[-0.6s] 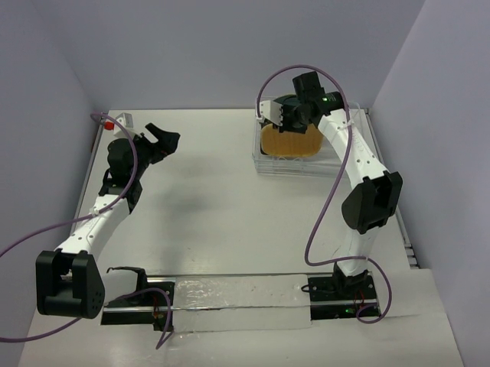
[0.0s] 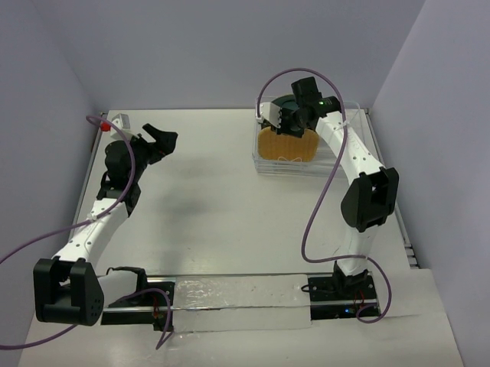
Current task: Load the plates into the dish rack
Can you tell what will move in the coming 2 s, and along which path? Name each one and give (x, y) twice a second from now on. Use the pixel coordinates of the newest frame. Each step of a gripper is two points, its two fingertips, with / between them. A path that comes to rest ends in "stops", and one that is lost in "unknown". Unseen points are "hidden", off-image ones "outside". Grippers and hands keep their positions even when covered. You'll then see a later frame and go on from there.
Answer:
robot's left gripper: (157, 142)/(175, 133) (154, 143)/(173, 133) (152, 144)/(171, 135) (150, 145)/(168, 135) (144, 147)/(162, 137)
robot's right gripper: (284, 133)/(284, 132) (282, 136)/(285, 121) (285, 110)/(296, 82) (346, 106)/(374, 113) (360, 136)/(381, 154)

